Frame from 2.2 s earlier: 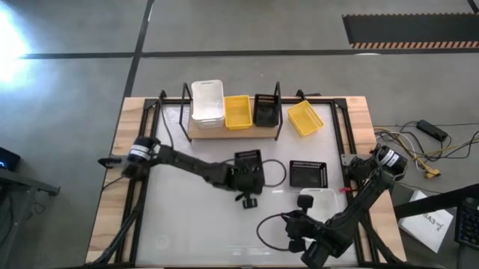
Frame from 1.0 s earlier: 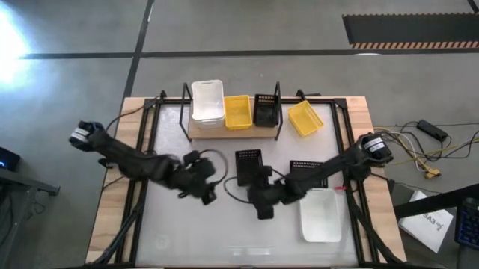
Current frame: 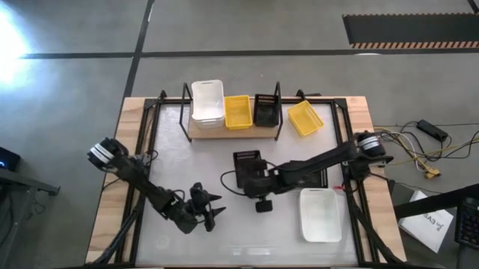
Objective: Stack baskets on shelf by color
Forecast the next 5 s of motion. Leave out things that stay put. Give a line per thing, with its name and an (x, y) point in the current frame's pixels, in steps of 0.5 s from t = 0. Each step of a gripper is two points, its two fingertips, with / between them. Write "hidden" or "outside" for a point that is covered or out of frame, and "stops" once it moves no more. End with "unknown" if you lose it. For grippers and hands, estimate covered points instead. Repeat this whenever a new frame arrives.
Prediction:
black slotted basket: (249, 170) (257, 121) (264, 103) (266, 108) stops
white plastic basket: (320, 215) (320, 215) (320, 215) (320, 215) (320, 215) (320, 215) (320, 215) (320, 215) (320, 215) (320, 215) (282, 217)
robot's left gripper: (222, 199)/(226, 208) (224, 201)/(227, 210) (224, 200)/(227, 210) (224, 200)/(228, 210) (224, 200)/(227, 210) (224, 200)/(227, 210) (224, 197)/(229, 206) (225, 196)/(229, 205) (225, 196)/(229, 205) (228, 194)/(232, 203) (239, 204)/(242, 217)
robot's right gripper: (250, 186)/(250, 186) (252, 131)/(252, 131) (261, 117)/(261, 117) (265, 122)/(265, 121) (266, 126)/(267, 120) (281, 174)/(282, 171) (301, 184)/(302, 182) (299, 189)/(304, 181) (327, 241)/(328, 231) (318, 242)/(318, 234) (278, 249)/(278, 249)

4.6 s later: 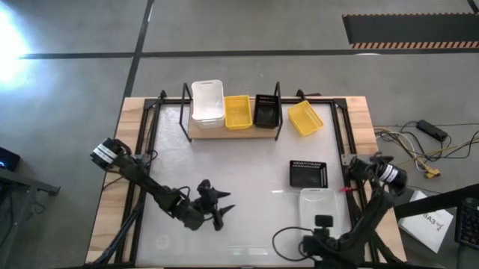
white plastic basket: (320, 215) (272, 217) (243, 184) (241, 180) (240, 179) (240, 179) (237, 178) (226, 161) (220, 130) (215, 107) (213, 95)
robot's left gripper: (231, 195)/(235, 205) (236, 204)/(239, 217) (218, 208)/(222, 222) (209, 211)/(212, 225) (223, 202)/(226, 214) (247, 197)/(250, 208) (243, 203)/(243, 204) (220, 189)/(220, 189) (215, 149)/(215, 149) (208, 109)/(208, 109) (213, 114)/(213, 114)
robot's right gripper: (314, 241)/(314, 236) (271, 248)/(271, 247) (240, 215)/(240, 215) (234, 206)/(234, 204) (251, 213)/(251, 204) (291, 230)/(292, 222) (290, 236)/(291, 229) (285, 242)/(287, 238) stops

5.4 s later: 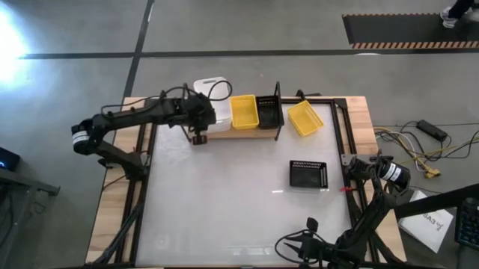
white plastic basket: (213, 100) (213, 100) (213, 101) (214, 101) (214, 101) (212, 102) (204, 102) stops
stack of white baskets: (213, 108) (213, 108) (213, 108) (214, 108) (214, 108) (212, 108) (206, 108) stops
robot's left gripper: (210, 120)/(210, 121) (208, 103)/(212, 113) (231, 99)/(231, 99) (226, 91)/(227, 91) (222, 110)/(225, 116) (219, 117)/(221, 125) (210, 123)/(210, 124) (206, 118)/(207, 127) (222, 114)/(224, 126) (246, 118)/(248, 129) (244, 122)/(245, 126)
robot's right gripper: (284, 242)/(285, 239) (282, 239)/(283, 237) (279, 236)/(280, 233) (279, 237)/(279, 234) (278, 236)/(279, 233) (278, 236)/(279, 233) (278, 236)/(279, 233) (278, 236)/(279, 233) (277, 235)/(278, 232) (276, 245)/(277, 241) (276, 246)/(277, 242)

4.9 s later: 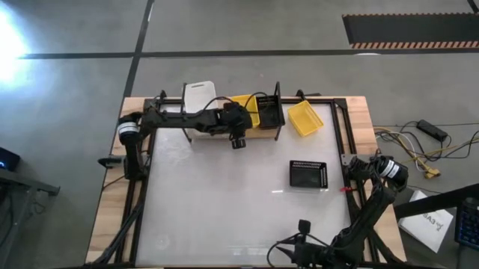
black slotted basket: (270, 111) (270, 111) (270, 111) (270, 111) (270, 111) (270, 111) (277, 111) (283, 111) (284, 112) (284, 112) hidden
black slotted basket: (270, 113) (270, 113) (270, 113) (270, 113) (270, 113) (270, 112) (277, 112) (283, 113) (284, 114) (284, 114) hidden
yellow plastic basket: (245, 111) (242, 111) (237, 112) stops
robot's left gripper: (244, 121)/(246, 126) (243, 124)/(243, 125) (236, 123)/(236, 124) (233, 119)/(234, 125) (257, 116)/(259, 123) (267, 124)/(269, 130) (262, 125)/(263, 130) (262, 121)/(263, 125) (251, 132)/(252, 137) (233, 153)/(234, 158) (233, 156)/(234, 161)
robot's right gripper: (276, 246)/(277, 242) (276, 246)/(277, 243) (277, 247)/(277, 243) (277, 247)/(277, 243) (279, 251)/(279, 248) (279, 252)/(279, 248) (279, 252)/(279, 248) (279, 252)/(279, 248) (286, 225)/(287, 222) (301, 138)/(302, 136) (293, 130)/(294, 123)

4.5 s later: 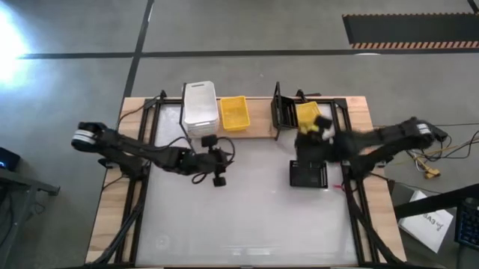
black slotted basket: (284, 112) hidden hidden hidden hidden (306, 100) (288, 102) (271, 104) (260, 105) hidden (260, 112)
robot's left gripper: (233, 153)/(234, 158) (233, 156)/(234, 161) (233, 159)/(234, 164) (234, 161)/(235, 166) (234, 161)/(235, 166) (234, 160)/(235, 165) (233, 161)/(234, 166) (229, 169)/(230, 175) stops
robot's right gripper: (301, 138)/(302, 136) (293, 130)/(294, 123) (282, 126)/(282, 119) (281, 124)/(281, 123) (286, 122)/(286, 122) (294, 125)/(294, 125) (253, 139)/(253, 139) (253, 117)/(253, 117) (257, 122)/(257, 122) (255, 126)/(255, 125) (253, 123)/(254, 118)

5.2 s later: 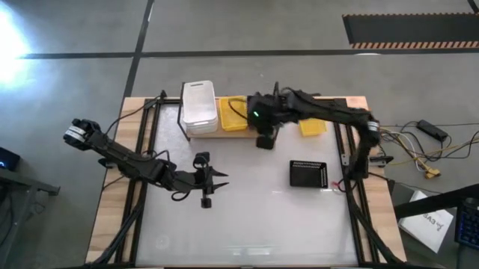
black slotted basket: (308, 174) (308, 174) (308, 174) (308, 174) (308, 174) (310, 173) (298, 162) (266, 141) (257, 117) (260, 107) (260, 108)
robot's left gripper: (228, 175)/(228, 181) (228, 184)/(229, 190) (241, 193)/(241, 199) (243, 194)/(243, 199) (239, 201)/(239, 206) (238, 204)/(238, 210) (238, 205)/(237, 211) (231, 208)/(231, 214) stops
robot's right gripper: (258, 128)/(258, 124) (295, 178)/(295, 175) (307, 178)/(308, 176) (287, 175)/(289, 173) (292, 175)/(298, 170) (287, 172)/(293, 169) (291, 178)/(292, 178) (261, 183)/(261, 183) (255, 126)/(255, 126) (260, 124)/(260, 124) (260, 123)/(260, 123)

